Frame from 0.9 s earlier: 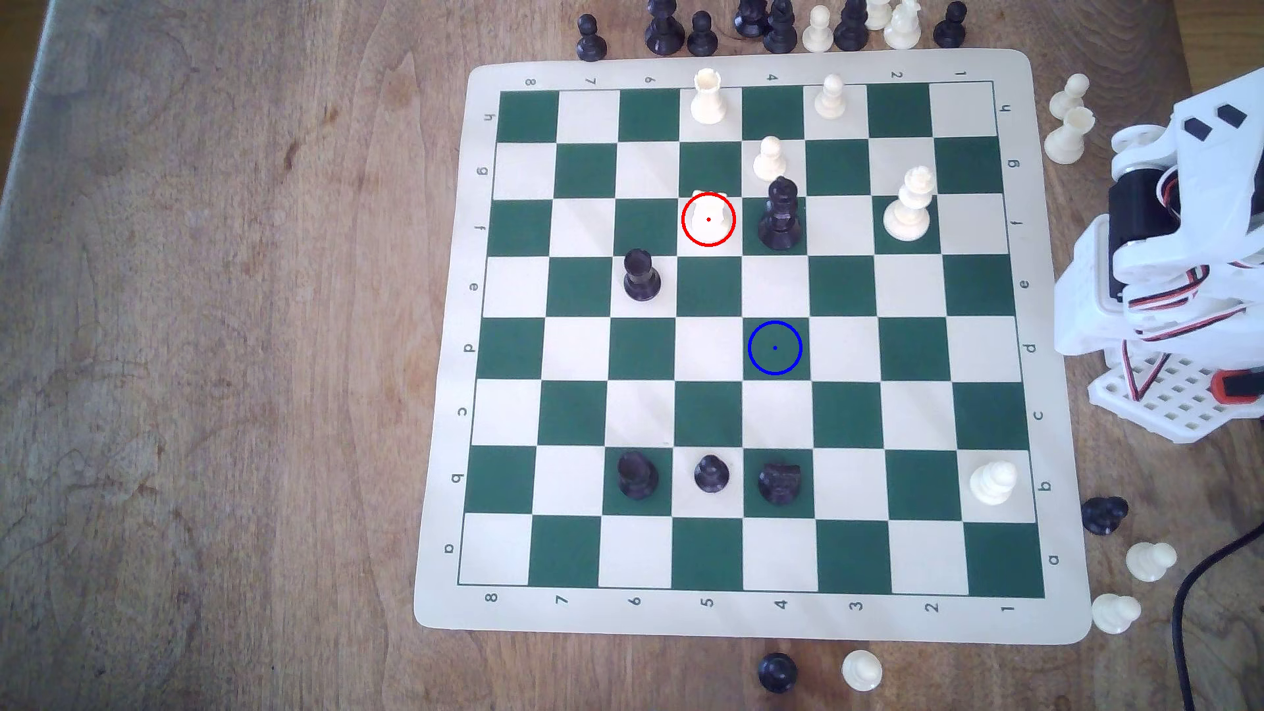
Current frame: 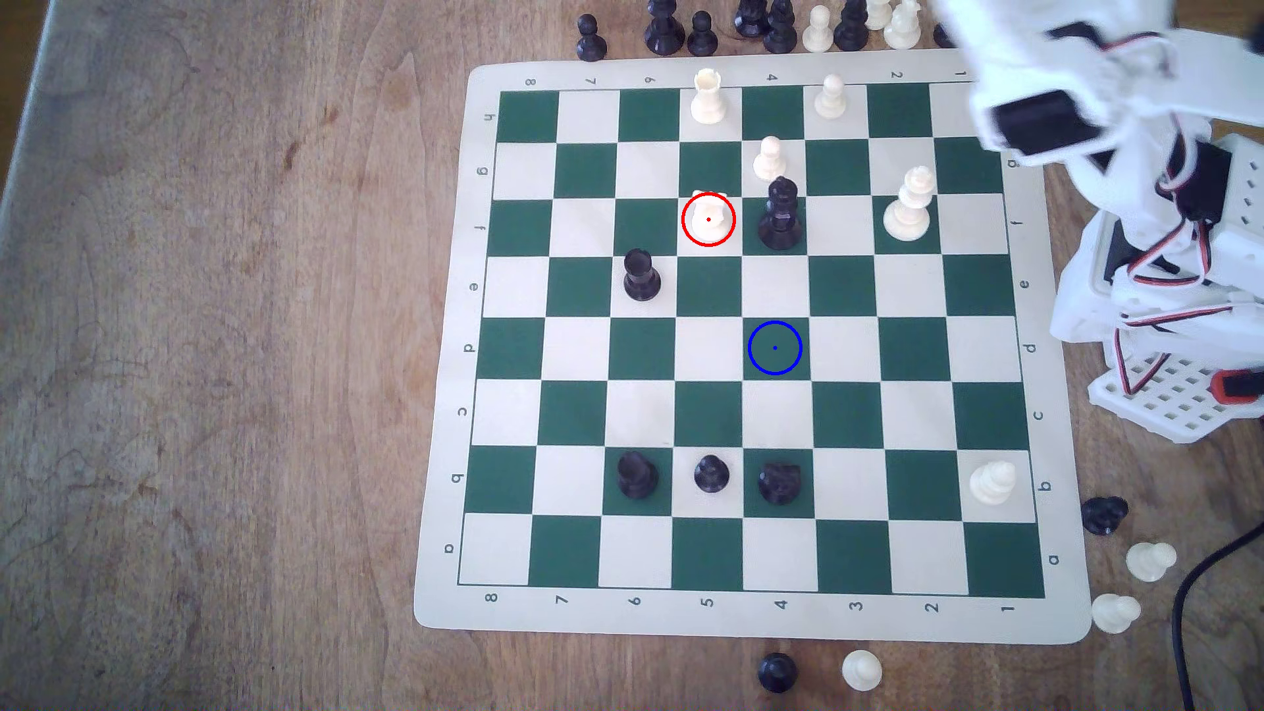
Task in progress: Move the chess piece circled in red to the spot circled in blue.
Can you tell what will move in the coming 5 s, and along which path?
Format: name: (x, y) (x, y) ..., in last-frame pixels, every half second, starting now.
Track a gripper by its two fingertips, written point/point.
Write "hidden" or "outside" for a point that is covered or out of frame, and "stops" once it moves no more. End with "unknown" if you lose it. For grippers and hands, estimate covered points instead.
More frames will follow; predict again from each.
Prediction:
white chess knight: (707, 215) (707, 215) (707, 215) (707, 215) (707, 215) (707, 215) (727, 249) (751, 292) (771, 327) (773, 333) (775, 340)
gripper: outside (739, 72)/(739, 71) (723, 173)/(726, 157) (706, 202)/(709, 180) (699, 194)/(703, 172) (705, 216)/(708, 194) (697, 225)/(698, 220) (695, 223)/(695, 217) (767, 346)/(766, 340) (764, 362)/(763, 356) (768, 358)/(764, 334)

